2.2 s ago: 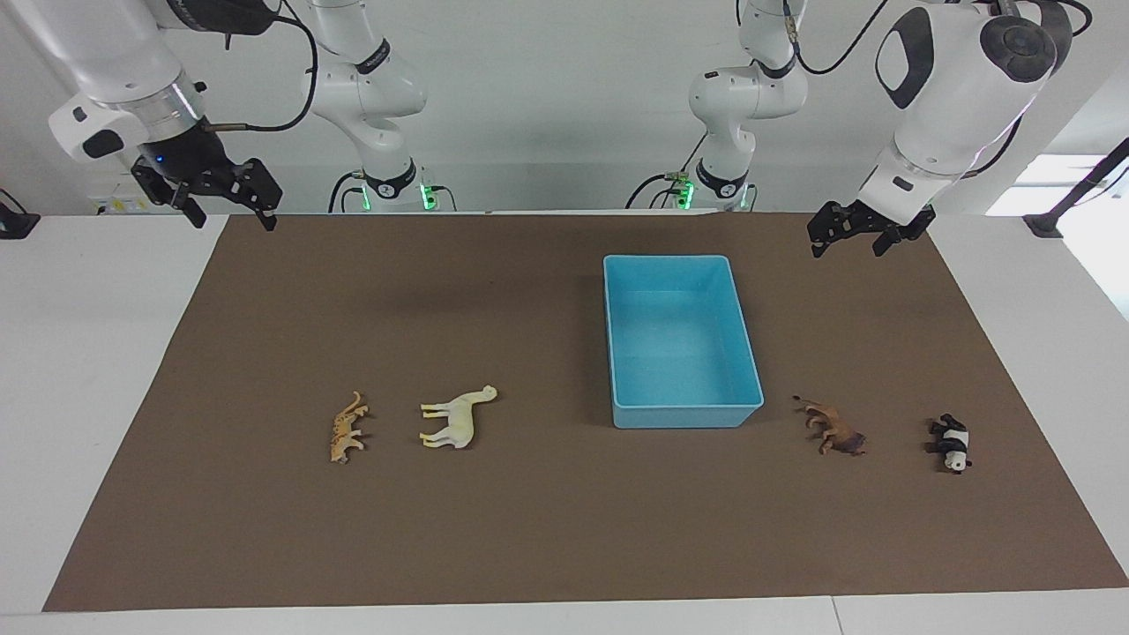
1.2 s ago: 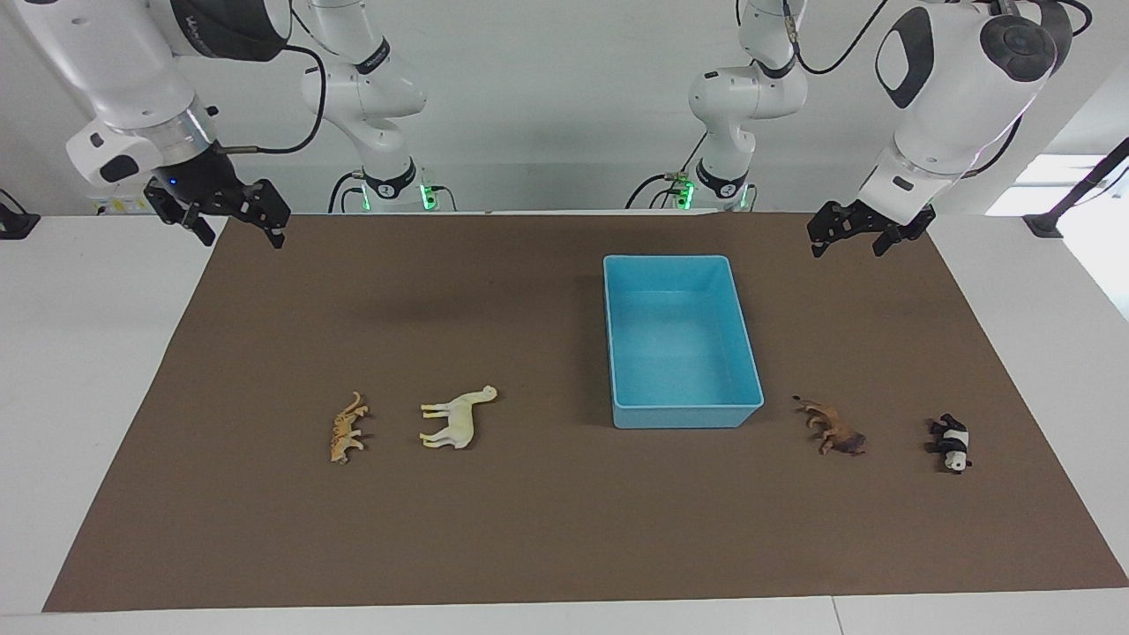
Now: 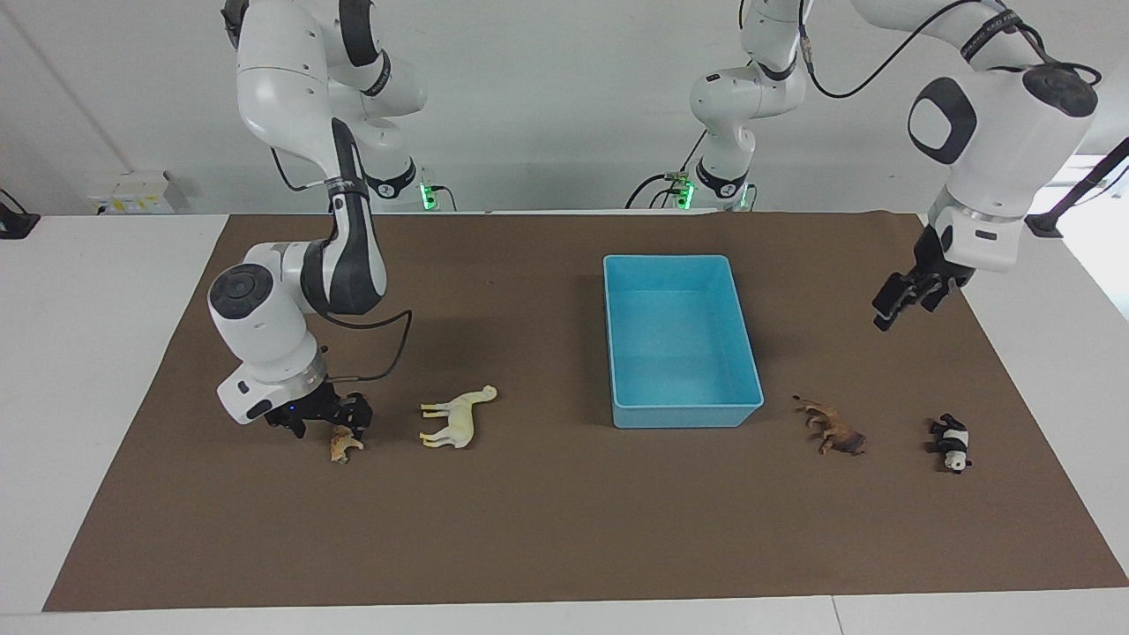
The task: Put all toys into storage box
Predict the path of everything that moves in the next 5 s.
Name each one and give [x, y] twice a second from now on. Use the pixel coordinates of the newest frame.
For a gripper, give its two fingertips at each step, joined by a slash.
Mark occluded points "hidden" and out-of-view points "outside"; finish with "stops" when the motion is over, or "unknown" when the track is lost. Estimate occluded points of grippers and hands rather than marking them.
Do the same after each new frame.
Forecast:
orange toy tiger: [348, 430] [348, 430] [348, 430] [348, 431] [349, 434] [332, 440] [327, 377] [404, 321] [566, 289] [655, 304] [673, 307]
brown toy lion: [834, 429] [834, 429] [834, 429] [835, 428] [836, 425] [837, 381] [712, 362] [660, 363] stops
robot's left gripper: [889, 332]/[931, 313] [890, 433]/[894, 395] [862, 455]/[863, 417] [852, 452]/[854, 423] [858, 447]/[859, 429] [857, 413]/[863, 393] [707, 373]/[720, 356] [734, 367]/[763, 335] [905, 377]/[947, 359] [963, 430]/[1019, 420] [946, 463]/[999, 455]
robot's right gripper: [305, 435]/[359, 436] [313, 439]/[367, 435] [322, 442]/[374, 434] [340, 442]/[363, 439] [345, 442]/[359, 440] [330, 448]/[346, 446] [304, 381]/[322, 378] [413, 322]/[431, 321] [578, 282]/[595, 281] [650, 314]/[664, 313] [615, 298]/[664, 304]

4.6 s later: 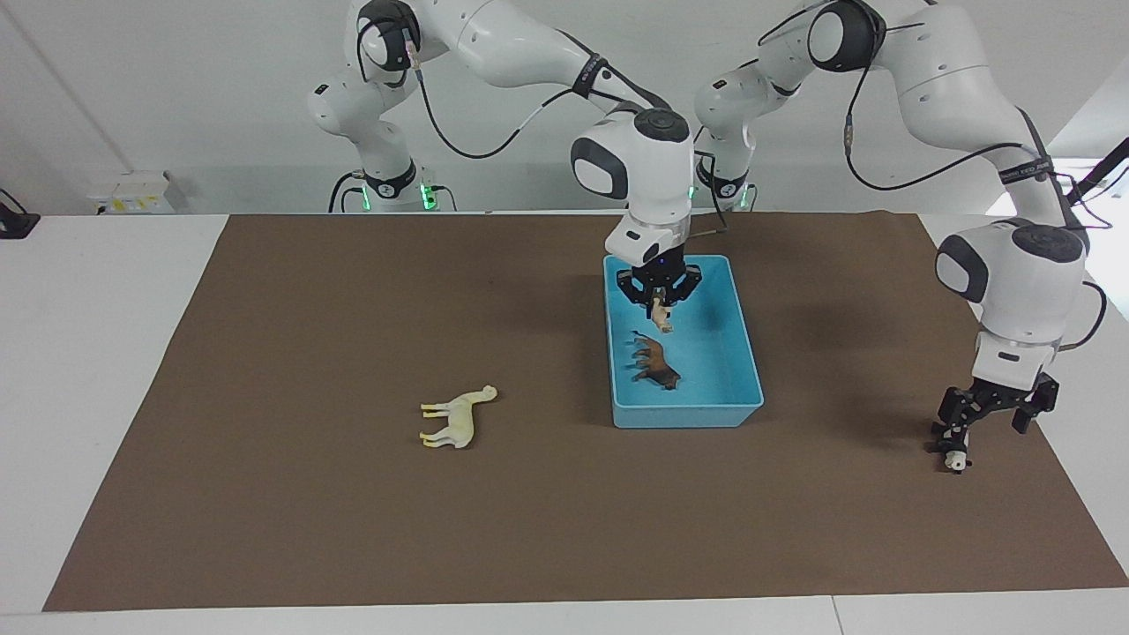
cream toy llama: [457, 418] [457, 418] [457, 418] [457, 418] [457, 418] [457, 418] [457, 418] [454, 419] [500, 381] [627, 339] [661, 346]
black and white toy panda: [953, 443] [953, 443] [953, 443] [951, 443] [949, 438] [910, 395] [779, 327] [697, 324] [680, 335] stops
robot's left gripper: [964, 438]/[1020, 428] [945, 464]/[997, 456] [938, 467]/[980, 460] [940, 471]/[970, 466] [950, 468]/[971, 464] [915, 437]/[934, 430] [745, 344]/[763, 333] [685, 345]/[709, 329] [781, 290]/[827, 269] [812, 241]/[866, 230] [817, 240]/[872, 232]
robot's right gripper: [650, 316]/[666, 315] [605, 297]/[657, 304] [472, 360]/[531, 366] [427, 413]/[480, 419] [429, 417]/[480, 421] [426, 419]/[477, 422] [427, 422]/[473, 425] [439, 428]/[470, 430] [478, 396]/[502, 398] [647, 332]/[671, 329] [635, 318]/[686, 323]

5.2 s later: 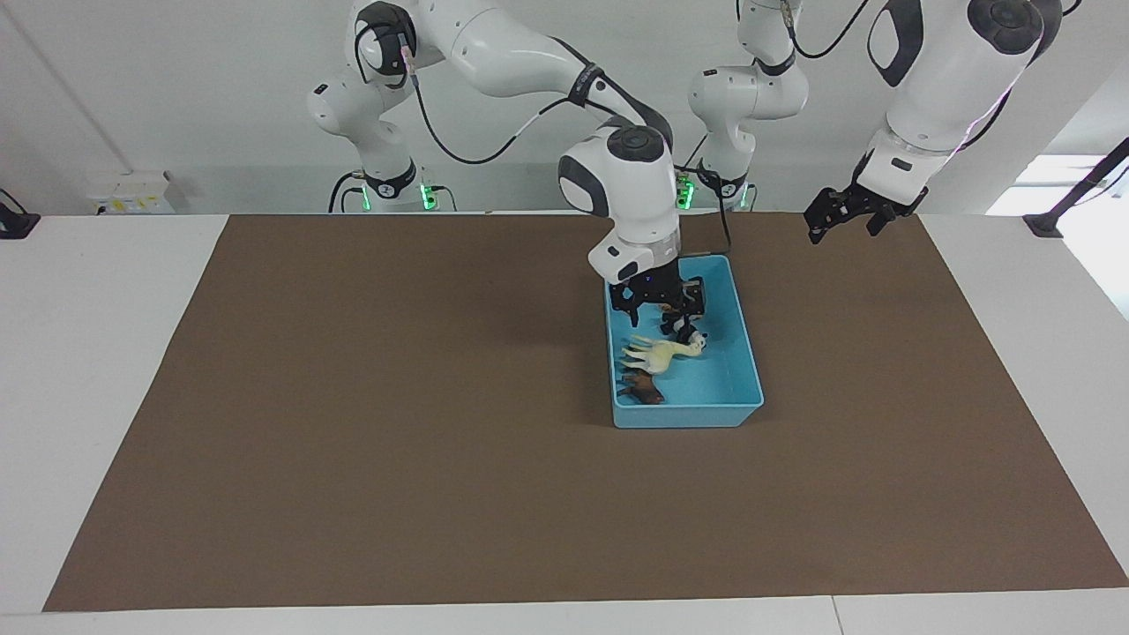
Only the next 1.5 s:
robot's right gripper: [619, 310]/[673, 316] [373, 388]/[437, 389] [275, 357]/[339, 359] [221, 276]/[285, 276]

